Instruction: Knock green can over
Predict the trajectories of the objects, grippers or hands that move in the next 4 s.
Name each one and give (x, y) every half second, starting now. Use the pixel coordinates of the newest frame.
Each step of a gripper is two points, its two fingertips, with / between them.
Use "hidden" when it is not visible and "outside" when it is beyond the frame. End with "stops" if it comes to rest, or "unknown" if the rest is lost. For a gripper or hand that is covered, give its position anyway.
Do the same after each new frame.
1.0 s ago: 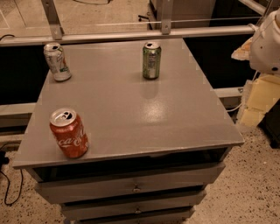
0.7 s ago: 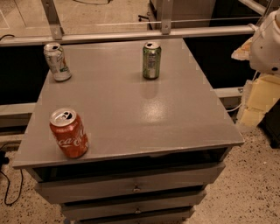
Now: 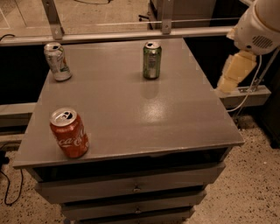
green can: (151, 60) (151, 60) (151, 60) (151, 60) (151, 60) (150, 60) (137, 66) (123, 74) (120, 78)
robot gripper: (220, 94)/(227, 35) (200, 84)/(213, 35) (180, 75)/(199, 35) (163, 70)/(186, 37) (151, 73)/(173, 44) (140, 73)/(158, 45) (129, 74)/(142, 45) (121, 76)/(131, 45) (123, 76)/(131, 43)

